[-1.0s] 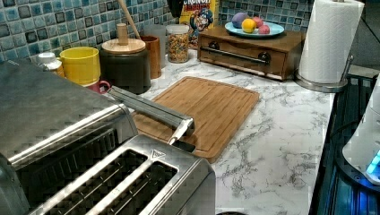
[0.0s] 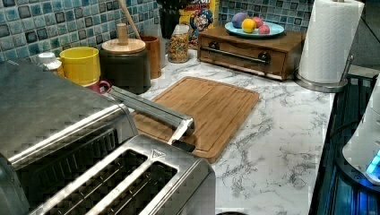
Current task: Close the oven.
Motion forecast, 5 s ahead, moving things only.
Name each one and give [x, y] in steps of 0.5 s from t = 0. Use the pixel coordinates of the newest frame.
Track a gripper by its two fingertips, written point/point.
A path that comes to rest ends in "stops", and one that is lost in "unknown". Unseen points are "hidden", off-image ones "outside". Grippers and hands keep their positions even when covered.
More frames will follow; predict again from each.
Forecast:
glass oven door with metal handle: [134, 124] [134, 124] [134, 124] [134, 124] [134, 124] [134, 124] [134, 123] [134, 123] [134, 122] [130, 119] [125, 114]
black robot gripper: [167, 37]/[170, 38] [168, 61]/[172, 62] [169, 85]/[173, 86] [170, 104]/[174, 106] [172, 107]/[176, 109] [159, 102]/[163, 104] [152, 102]/[156, 104] [148, 104]/[152, 106] [145, 106]/[149, 108] [140, 101]/[144, 102] [135, 90]/[139, 92]

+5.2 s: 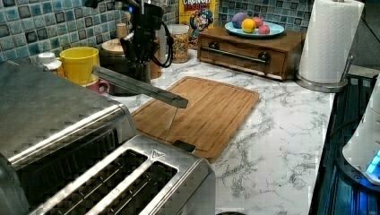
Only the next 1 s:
glass oven door with metal handle: [122, 112] [113, 108] [100, 107]
black robot gripper: [132, 86]/[137, 88] [115, 85]/[120, 86] [95, 88]/[99, 90]

